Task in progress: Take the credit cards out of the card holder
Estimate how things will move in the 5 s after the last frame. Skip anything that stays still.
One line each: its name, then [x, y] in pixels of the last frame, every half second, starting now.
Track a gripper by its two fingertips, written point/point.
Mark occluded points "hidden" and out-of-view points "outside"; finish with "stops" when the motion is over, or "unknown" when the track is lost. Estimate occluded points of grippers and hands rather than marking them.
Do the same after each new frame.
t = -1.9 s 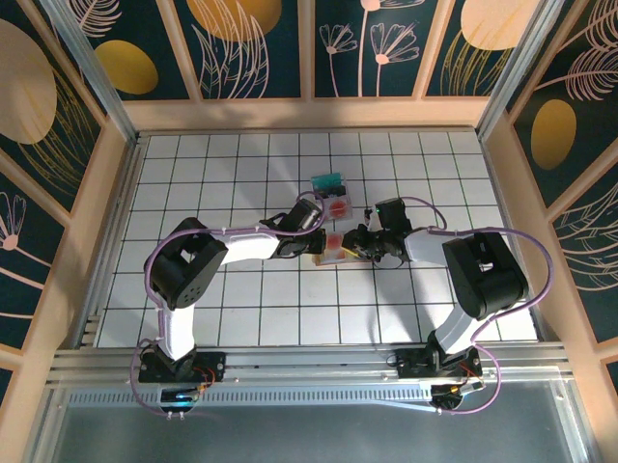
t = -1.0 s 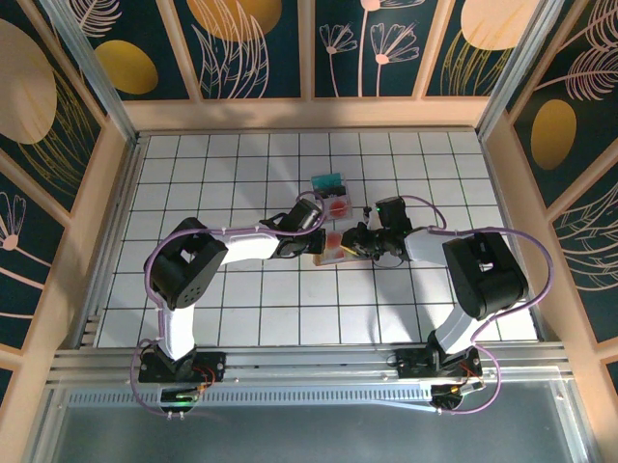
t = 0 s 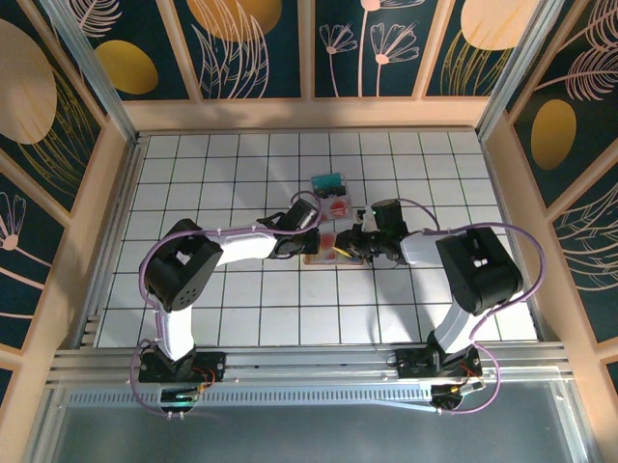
white card with red circles: [327, 246] [328, 246] [328, 247] [327, 247] [327, 246] [326, 245] [327, 244] [331, 244] [335, 245] [341, 242] [348, 234]
robot's left gripper: [310, 243]/[314, 243] [311, 243]/[315, 243] [311, 243]/[315, 243] [312, 243]/[315, 243] [312, 243]/[315, 243] [307, 242]/[315, 243] [301, 242]/[314, 242] [300, 243]/[315, 243] [301, 243]/[314, 243] [301, 244]/[313, 245] [296, 241]/[311, 241]
robot's right gripper: [333, 245]/[335, 247] [332, 242]/[334, 244] [337, 249]/[341, 253] [332, 251]/[336, 254] [332, 249]/[335, 251] [328, 245]/[331, 248] [332, 244]/[333, 245] [335, 243]/[335, 244] [340, 244]/[341, 244] [349, 244]/[349, 244] [354, 235]/[355, 235]

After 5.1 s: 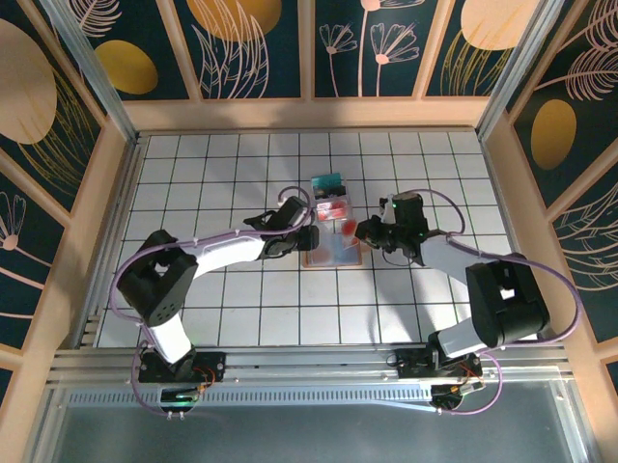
white card with red circles: [350, 233] [347, 210] [345, 191] [340, 189] [337, 188] [339, 184] [338, 187] [338, 195] [334, 204] stops
robot's left gripper: [296, 237]/[312, 237] [297, 202]/[315, 199] [312, 191]/[326, 190] [322, 196]/[331, 194] [328, 190]/[328, 190] [335, 179]/[335, 179] [334, 188]/[334, 188] [337, 192]/[337, 192] [333, 200]/[333, 200] [333, 200]/[333, 200] [333, 195]/[334, 200]
robot's right gripper: [355, 233]/[355, 233] [357, 209]/[357, 209] [353, 196]/[353, 196] [346, 196]/[346, 196] [343, 196]/[343, 196] [348, 194]/[355, 198] [378, 190]/[404, 202] [393, 194]/[420, 210] stops

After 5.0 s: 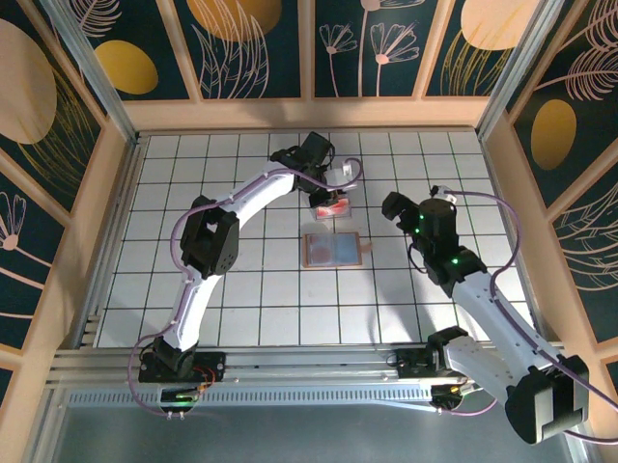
robot's left gripper: [333, 195]/[334, 200] [332, 187]/[336, 198] [270, 161]/[301, 180] [213, 205]/[248, 198] [213, 210]/[247, 199] [214, 210]/[247, 199] [214, 206]/[248, 196] [214, 203]/[249, 193] [218, 203]/[252, 195] [243, 211]/[277, 208] [278, 233]/[309, 240]
robot's right gripper: [393, 198]/[421, 215] [383, 202]/[411, 217] [346, 226]/[368, 231] [312, 248]/[333, 247] [312, 252]/[330, 250] [317, 251]/[324, 251] [325, 245]/[333, 245] [338, 244]/[348, 244] [357, 245]/[367, 246] [366, 235]/[376, 237] [344, 233]/[351, 235]

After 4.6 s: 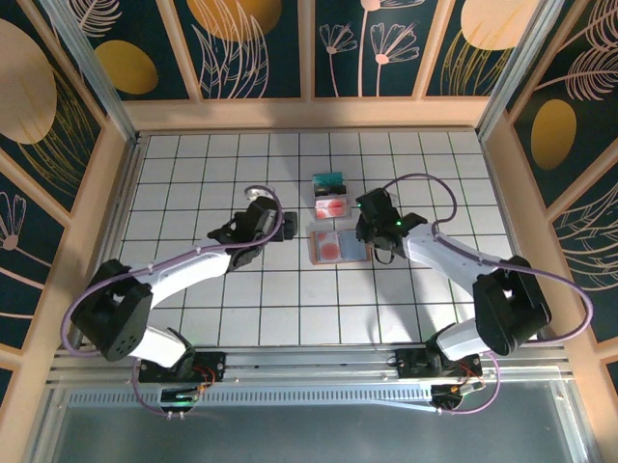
robot's left gripper: [254, 216]/[287, 216] [279, 236]/[310, 243] stops
robot's right gripper: [365, 229]/[373, 232] [341, 237]/[348, 239] [338, 242]/[344, 245] [334, 246]/[340, 248] [333, 245]/[339, 247] [334, 244]/[339, 246] [332, 242]/[338, 244] [333, 244]/[338, 246] [331, 246]/[335, 248] [329, 244]/[332, 246] [332, 241]/[334, 243]

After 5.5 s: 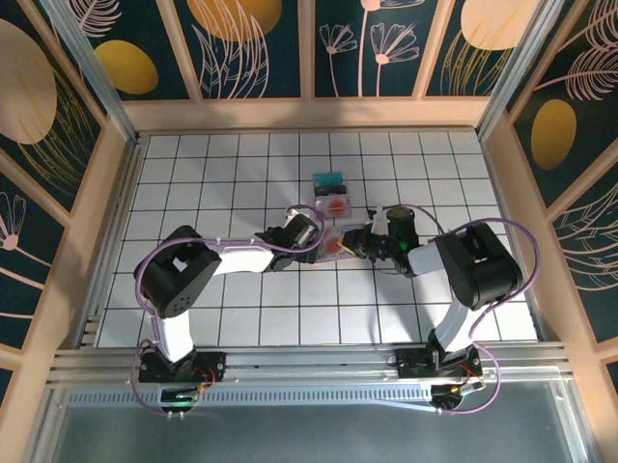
white card with red circles: [332, 242] [337, 242] [341, 241] [347, 237] [353, 230] [353, 215] [353, 200] [350, 194] [346, 193] [344, 189] [336, 186]
robot's left gripper: [280, 237]/[310, 245] [279, 237]/[310, 245] [279, 237]/[310, 245] [279, 237]/[310, 245] [271, 236]/[303, 242] [276, 216]/[310, 217] [305, 197]/[328, 196] [330, 199]/[342, 199] [339, 197]/[343, 197] [342, 193]/[342, 193] [329, 186]/[329, 187]
robot's right gripper: [338, 241]/[339, 242] [345, 243]/[345, 243] [348, 243]/[348, 243] [352, 240]/[352, 240] [358, 231]/[359, 231] [363, 222]/[363, 223] [361, 203]/[361, 203] [357, 198]/[357, 198] [352, 200]/[352, 200] [351, 201]/[353, 202] [361, 196]/[371, 200]

